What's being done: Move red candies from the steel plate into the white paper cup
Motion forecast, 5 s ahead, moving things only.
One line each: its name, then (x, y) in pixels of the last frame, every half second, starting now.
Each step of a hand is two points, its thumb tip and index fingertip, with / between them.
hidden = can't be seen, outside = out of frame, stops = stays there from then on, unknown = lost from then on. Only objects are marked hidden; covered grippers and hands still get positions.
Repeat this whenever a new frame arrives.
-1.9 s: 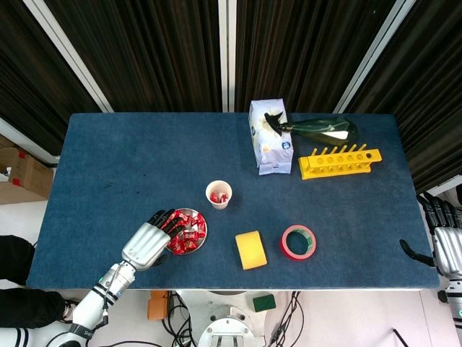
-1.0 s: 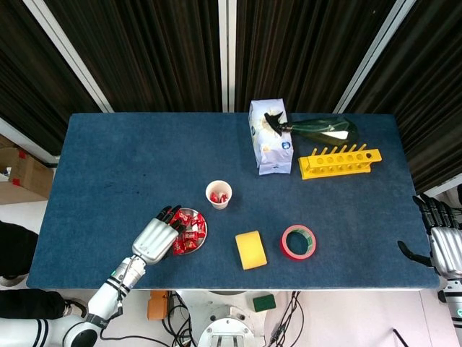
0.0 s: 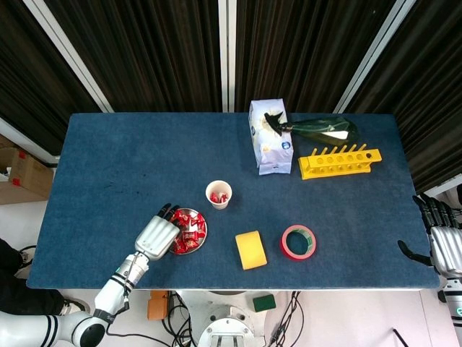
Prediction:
red wrapped candy: (178, 236) (178, 232) (189, 215) (213, 197) (216, 198) stops
left robot hand: (173, 241)/(181, 230) (175, 237)/(183, 225) (187, 221)/(196, 206) (206, 203)/(215, 187) (200, 205)/(212, 178) (182, 219)/(194, 188) (160, 237)/(168, 210) (161, 236)/(167, 214) (164, 237)/(171, 218) (166, 237)/(172, 219) (168, 235)/(173, 219)

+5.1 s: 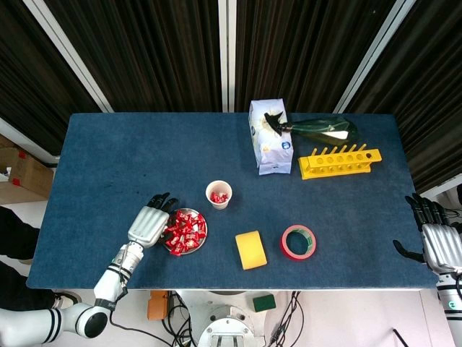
red wrapped candy: (170, 229) (175, 213) (214, 194) stops
red wrapped candy: (185, 228) (184, 228) (184, 228) (184, 228) (184, 228) (184, 229) (183, 230) (184, 226) (191, 205) (213, 192) (217, 194)
left robot hand: (168, 235)/(173, 219) (180, 218)/(185, 202) (212, 200)/(217, 186) (209, 201)/(219, 173) (180, 232)/(187, 210) (178, 239)/(183, 220) (181, 238)/(185, 222) (181, 232)/(185, 218) (187, 212)/(192, 198) (206, 199)/(214, 179) (194, 214)/(208, 176)

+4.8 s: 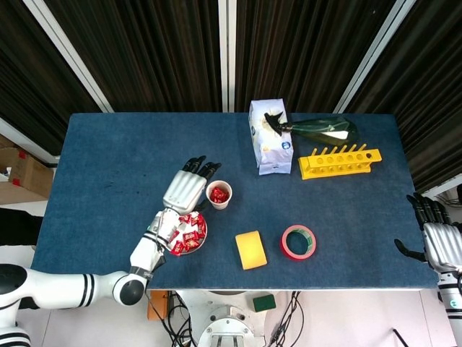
red wrapped candy: (171, 235) (171, 235) (171, 235) (171, 235) (172, 236) (176, 233) (191, 210) (208, 193) (219, 192) stops
left robot hand: (204, 205)/(220, 165) (179, 228)/(190, 194) (165, 243)/(173, 216) (170, 245)/(173, 224) (171, 245)/(173, 226) (174, 240)/(178, 224) (189, 217)/(193, 202) (205, 200)/(209, 186) (212, 200)/(221, 165) (191, 230)/(198, 202) (178, 253)/(184, 229)

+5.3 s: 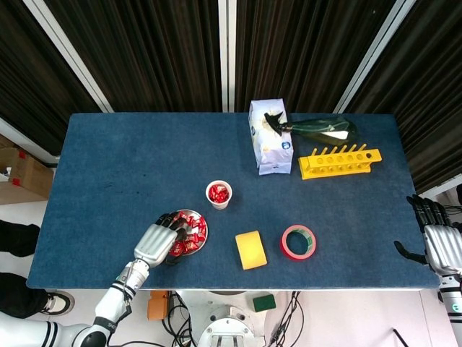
red wrapped candy: (177, 249) (176, 246) (174, 243) (177, 243) (183, 227) (196, 206) (214, 195) (218, 192) stops
left robot hand: (178, 260)/(183, 237) (179, 253)/(181, 237) (178, 249)/(177, 233) (175, 249)/(177, 233) (178, 232)/(182, 218) (188, 211)/(193, 194) (200, 201)/(209, 172) (187, 218)/(195, 194) (172, 235)/(181, 216) (173, 233)/(181, 214) (171, 230)/(180, 215)

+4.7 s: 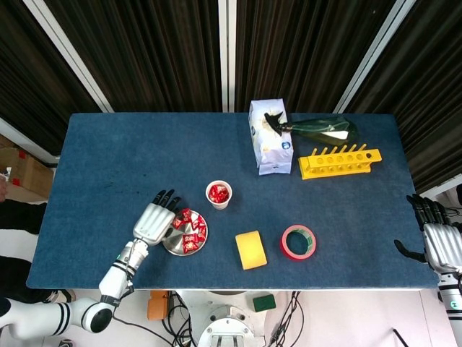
red wrapped candy: (178, 222) (175, 225) (180, 215) (196, 199) (212, 189) stops
left robot hand: (172, 230)/(180, 213) (171, 231)/(179, 216) (177, 222)/(184, 208) (193, 206)/(198, 192) (208, 196)/(214, 180) (192, 213)/(200, 196) (182, 233)/(192, 213) (184, 247)/(194, 226) (185, 252)/(195, 231) (186, 250)/(193, 230) (184, 247)/(188, 227)

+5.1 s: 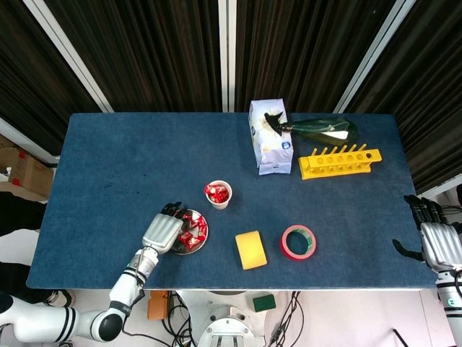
red wrapped candy: (186, 237) (186, 236) (182, 233) (189, 210) (210, 195) (220, 190) (223, 193) stops
left robot hand: (183, 247)/(187, 227) (185, 244)/(188, 228) (181, 240)/(184, 225) (189, 215)/(194, 202) (208, 200)/(211, 188) (216, 196)/(221, 179) (205, 201)/(214, 180) (192, 224)/(198, 204) (186, 247)/(191, 229) (188, 248)/(194, 233) (187, 247)/(193, 234)

